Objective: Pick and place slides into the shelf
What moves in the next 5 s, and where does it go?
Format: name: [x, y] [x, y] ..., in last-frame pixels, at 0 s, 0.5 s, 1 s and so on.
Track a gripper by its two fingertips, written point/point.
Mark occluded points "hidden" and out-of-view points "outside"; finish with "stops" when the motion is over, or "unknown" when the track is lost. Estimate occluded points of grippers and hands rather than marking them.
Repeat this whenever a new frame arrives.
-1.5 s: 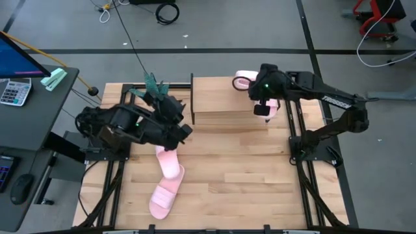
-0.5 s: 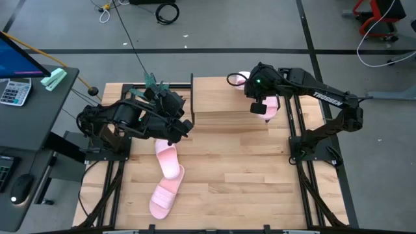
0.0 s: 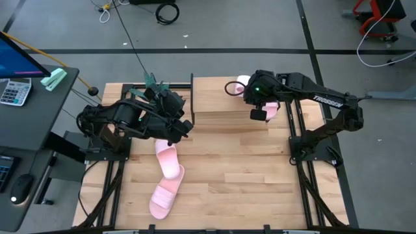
robot's left gripper: [183, 97]/[186, 100] [183, 97]/[186, 100] [183, 97]/[186, 100] [183, 97]/[186, 100] [183, 97]/[186, 100] [183, 98]/[186, 101] [183, 100]/[186, 102] [183, 100]/[186, 102] [193, 117]/[195, 121] [211, 145]/[212, 147] [202, 153]/[202, 154]
robot's right gripper: [250, 98]/[250, 96] [250, 99]/[251, 98] [251, 109]/[251, 107] [249, 112]/[250, 108] [249, 115]/[250, 108] [248, 114]/[250, 107] [248, 113]/[250, 106] [248, 116]/[250, 108] [260, 143]/[261, 136] [273, 163]/[276, 156] [268, 188]/[269, 182]

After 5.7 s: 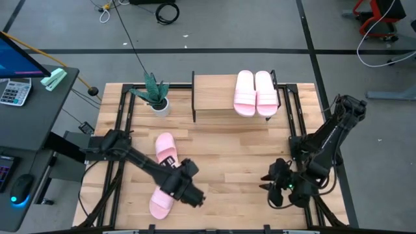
robot's left gripper: [183, 176]/[184, 177] [172, 186]/[173, 190] [163, 196]/[165, 201] [164, 195]/[167, 199] [166, 206]/[168, 211] [165, 224]/[168, 230] [167, 217]/[170, 223] [175, 185]/[179, 191] [172, 179]/[178, 190] [171, 172]/[176, 182] [170, 169]/[173, 175]
robot's right gripper: [259, 186]/[261, 179] [252, 180]/[253, 173] [246, 183]/[247, 176] [236, 183]/[237, 176] [234, 185]/[235, 179] stops

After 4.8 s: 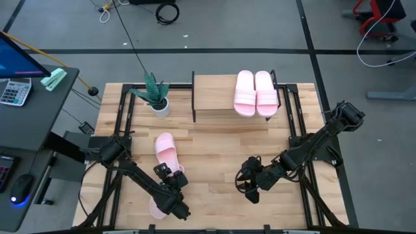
pink slide sandal: [168, 156] [169, 156] [183, 158] [211, 138] [220, 89] [221, 67] [208, 81] [207, 81] [207, 86] [205, 87] [204, 88]
robot's left gripper: [169, 169]/[174, 178] [169, 169]/[170, 172] [180, 170]/[182, 173] [200, 149]/[202, 153] [220, 113]/[222, 116] [217, 84]/[219, 88] [208, 90]/[209, 93] [206, 85]/[207, 88] [207, 85]/[207, 88] [205, 88]/[206, 91] [203, 93]/[204, 96]

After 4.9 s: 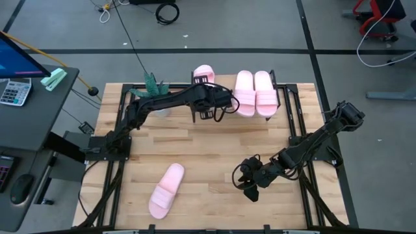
robot's left gripper: [204, 92]/[205, 95] [203, 94]/[203, 98] [202, 97]/[203, 102] [201, 101]/[203, 107] [199, 100]/[201, 109] [199, 104]/[202, 112] [197, 99]/[200, 106] [200, 105]/[203, 114] [203, 143]/[206, 151] [193, 185]/[191, 191] [184, 172]/[182, 175]
robot's right gripper: [237, 188]/[239, 181] [237, 188]/[239, 181] [237, 188]/[239, 181] [238, 188]/[239, 182] [238, 189]/[239, 183] [238, 189]/[239, 183] [238, 189]/[239, 183] [238, 189]/[239, 183] [242, 191]/[243, 185] stops

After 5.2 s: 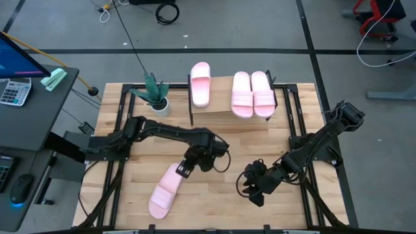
pink slide sandal: [166, 191] [166, 191] [165, 194] [162, 199] [171, 197] [195, 177] [233, 133] [239, 85] [222, 79] [218, 65] [223, 69]
robot's left gripper: [188, 167]/[186, 170] [190, 162]/[185, 167] [180, 166]/[176, 170] [178, 178]/[178, 178] [173, 175]/[173, 176] [200, 151]/[200, 152] [211, 112]/[212, 113] [206, 95]/[207, 95] [209, 112]/[209, 111] [208, 97]/[208, 96] [211, 99]/[211, 98]
robot's right gripper: [243, 192]/[244, 186] [243, 192]/[244, 186] [242, 192]/[244, 186] [242, 192]/[244, 186] [242, 191]/[243, 185] [253, 201]/[254, 194] [263, 201]/[264, 195] [259, 196]/[261, 190] [258, 194]/[260, 188] [253, 190]/[255, 184] [247, 184]/[250, 178]

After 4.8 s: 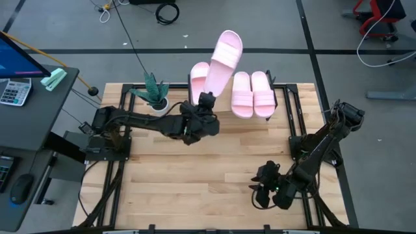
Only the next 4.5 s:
pink slide sandal: [223, 64] [223, 76] [223, 72] [228, 67] [224, 70] [225, 73] [227, 74] [225, 71] [223, 68] [226, 72]
robot's left gripper: [211, 93]/[211, 92] [214, 101]/[214, 101] [218, 98]/[218, 97] [221, 94]/[221, 93] [218, 95]/[218, 95] [218, 97]/[219, 97] [219, 98]/[219, 97] [217, 95]/[217, 94] [216, 95]/[216, 94] [217, 98]/[218, 98]
robot's right gripper: [249, 186]/[251, 180] [245, 178]/[248, 172] [250, 172]/[250, 165] [250, 170]/[251, 162] [251, 170]/[251, 162] [252, 169]/[253, 162] [252, 170]/[253, 163] [255, 168]/[256, 161] [258, 167]/[258, 161] [261, 172]/[261, 166]

